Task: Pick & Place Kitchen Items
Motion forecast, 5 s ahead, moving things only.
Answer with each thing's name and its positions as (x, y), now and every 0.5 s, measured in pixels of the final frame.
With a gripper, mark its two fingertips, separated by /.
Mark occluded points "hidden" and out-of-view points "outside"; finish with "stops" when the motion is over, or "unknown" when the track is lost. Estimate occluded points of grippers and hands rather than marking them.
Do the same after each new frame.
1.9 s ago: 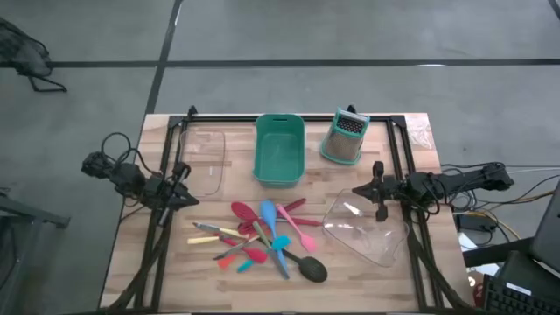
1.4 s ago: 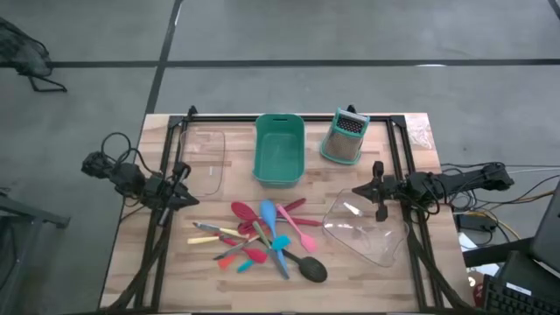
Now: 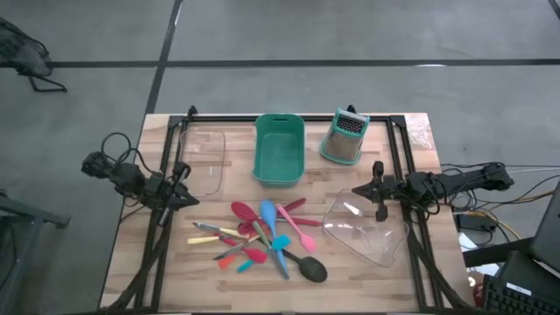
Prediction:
robot's left gripper: (199, 203)/(198, 204) (197, 202)/(197, 203) (189, 194)/(189, 195) (214, 200)/(213, 202) (218, 203)/(217, 209) (215, 219)/(214, 225) (212, 236)/(211, 242) (207, 245)/(206, 251) (218, 230)/(217, 239) (228, 225)/(227, 237) (233, 225)/(231, 236)

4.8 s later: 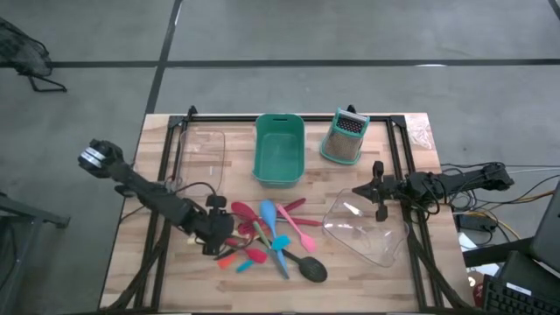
robot's left gripper: (230, 223)/(229, 235) (232, 225)/(231, 236) (232, 226)/(230, 237) (233, 227)/(232, 232) (231, 228)/(230, 231) (225, 227)/(225, 229) (211, 213)/(211, 216) (212, 169)/(213, 172) (201, 150)/(204, 152) (205, 156)/(207, 158) (207, 162)/(209, 163)

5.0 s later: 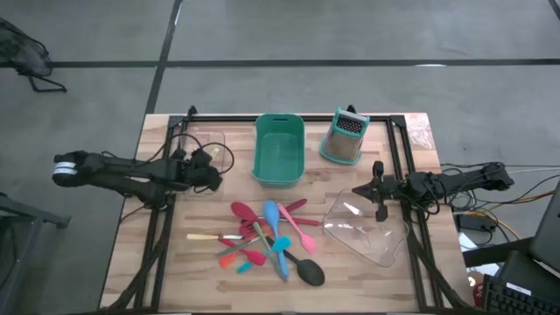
robot's left gripper: (207, 162)/(209, 163) (205, 160)/(211, 165) (220, 161)/(225, 167) (235, 190)/(237, 199) (235, 223)/(234, 232) (224, 231)/(224, 240) (207, 231)/(207, 240) (203, 229)/(204, 238) (210, 237)/(211, 245) stops

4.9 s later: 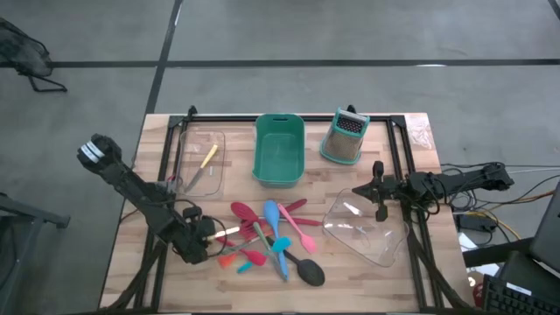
cream-handled knife: (214, 236) (214, 236) (211, 235) (205, 230) (202, 227) (199, 224) (202, 210) (203, 189) (200, 171) (202, 163) (204, 162)
robot's left gripper: (210, 237)/(211, 245) (210, 239)/(210, 242) (206, 236)/(206, 239) (195, 230)/(195, 233) (193, 230)/(193, 233) (190, 222)/(190, 226) (193, 216)/(193, 219) (198, 183)/(200, 186) (194, 168)/(196, 170) (195, 164)/(199, 165) (197, 168)/(201, 170)

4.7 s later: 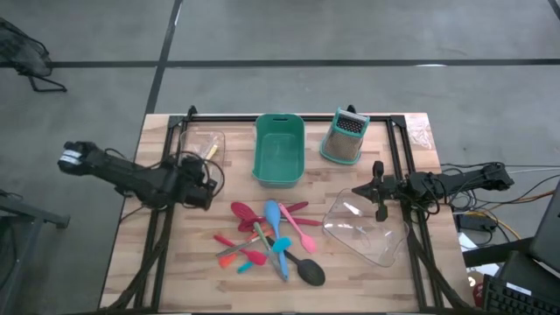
robot's left gripper: (199, 165)/(202, 167) (200, 169)/(204, 171) (203, 171)/(206, 173) (204, 171)/(207, 173) (203, 171)/(208, 175) (205, 167)/(210, 171) (204, 164)/(209, 168) (211, 166)/(216, 171) (222, 181)/(226, 187) (234, 201)/(236, 209) (240, 222)/(242, 229)

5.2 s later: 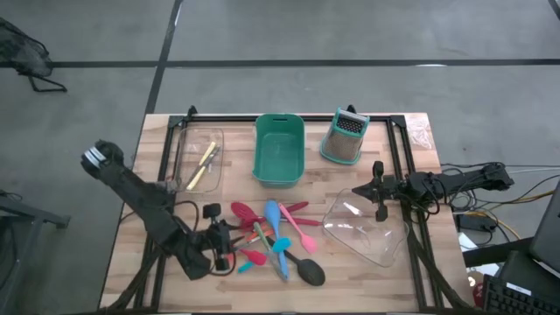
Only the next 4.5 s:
robot's left gripper: (241, 229)/(242, 237) (242, 242)/(243, 250) (238, 244)/(238, 253) (231, 242)/(231, 256) (229, 248)/(229, 262) (228, 246)/(228, 260) (227, 250)/(227, 256) (227, 250)/(227, 254) (228, 249)/(228, 250) (228, 247)/(228, 247)

